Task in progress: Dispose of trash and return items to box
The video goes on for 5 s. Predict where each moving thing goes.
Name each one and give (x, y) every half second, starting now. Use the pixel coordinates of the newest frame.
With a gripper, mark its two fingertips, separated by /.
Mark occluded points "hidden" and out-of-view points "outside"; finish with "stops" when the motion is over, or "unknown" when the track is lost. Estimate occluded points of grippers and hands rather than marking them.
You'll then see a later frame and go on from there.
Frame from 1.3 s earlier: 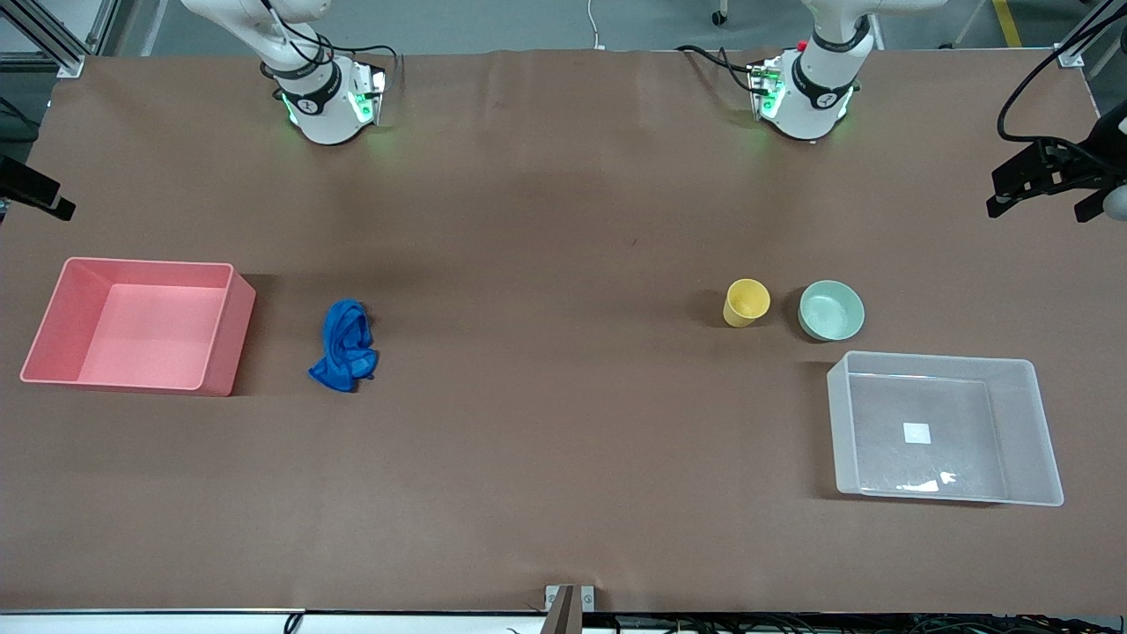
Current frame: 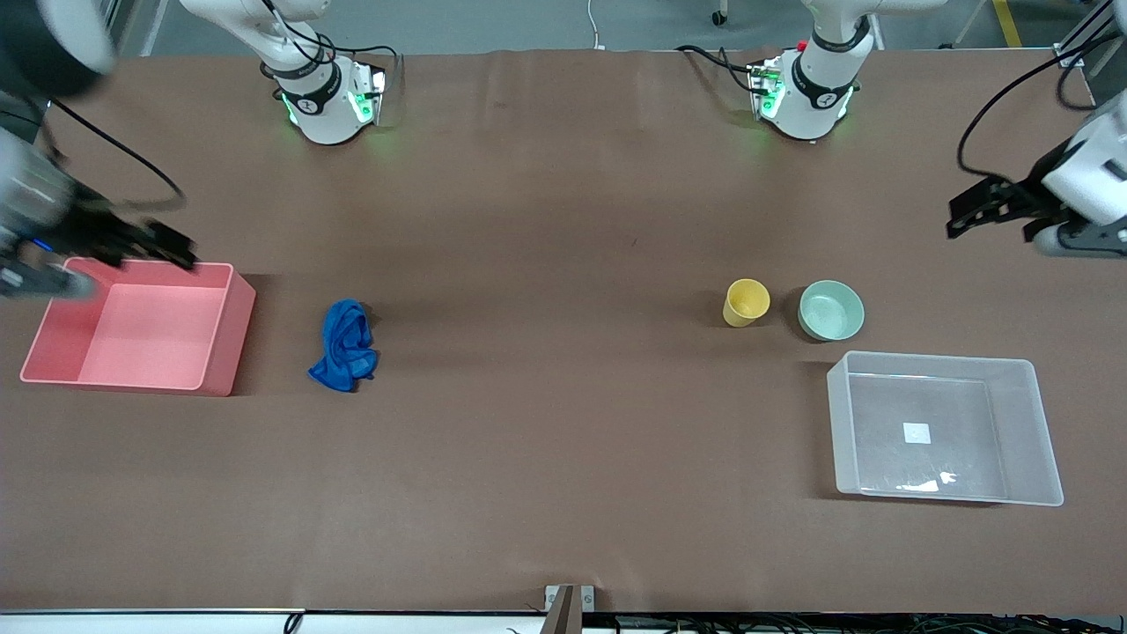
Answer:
blue cloth: (345, 347) (345, 347) (345, 347) (336, 344) (281, 325) (216, 312) (131, 308) (171, 313) (182, 320) stops
mint green bowl: (831, 310) (831, 310) (831, 310) (835, 309) (855, 307) (880, 335) (914, 418) (898, 431) stops
robot's left gripper: (951, 233)/(1021, 236) (899, 275)/(952, 274) (852, 310)/(899, 310) (850, 316)/(873, 315) (867, 319)/(869, 319) (921, 327)/(923, 327) (947, 423)/(949, 423) (926, 431)/(929, 431) (918, 434)/(945, 434) (931, 403)/(989, 406) (806, 323)/(863, 327)
robot's right gripper: (129, 265)/(195, 267) (266, 341)/(315, 343) (312, 351)/(354, 351) (328, 351)/(349, 351) (323, 335)/(331, 336) (162, 314)/(171, 315) (111, 314)/(120, 313) (151, 317)/(169, 316) (119, 333)/(168, 334) (52, 294)/(112, 302) outside/(63, 222)

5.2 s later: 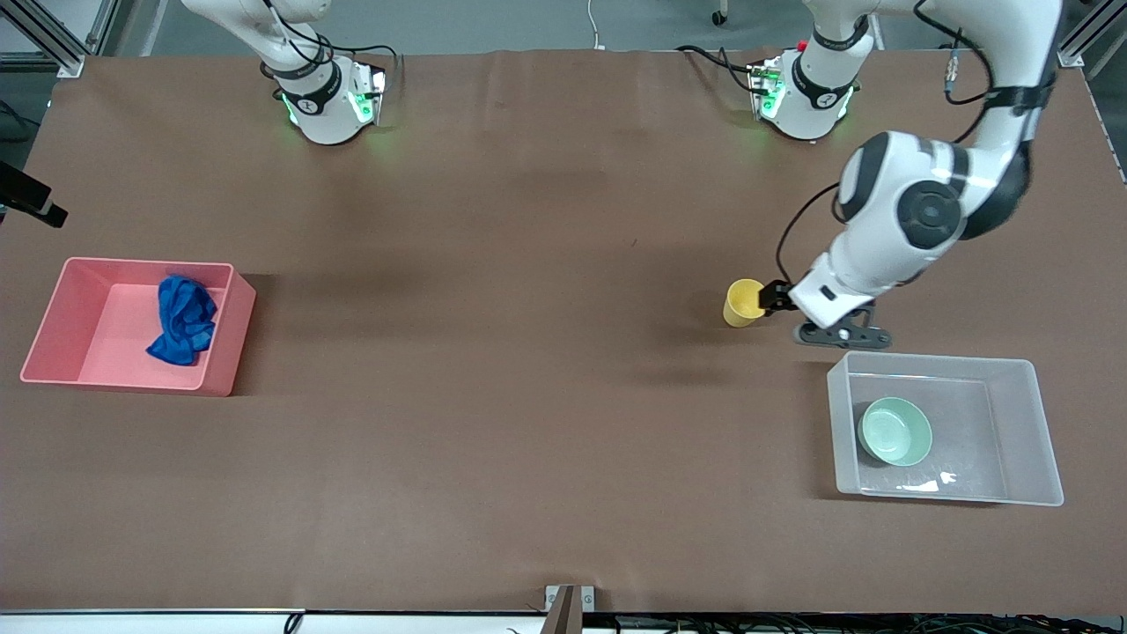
yellow cup: (747, 303) (747, 303) (743, 310) (810, 339) (919, 401) (918, 406) stops
robot's left gripper: (766, 312)/(818, 316) (742, 311)/(779, 314) (755, 315)/(759, 315) (826, 345)/(828, 345) (935, 406)/(937, 406) (943, 416)/(944, 416) (920, 412)/(931, 414) (933, 424)/(984, 433) (965, 314)/(1036, 321) (991, 202)/(1074, 206) (976, 206)/(1058, 212)

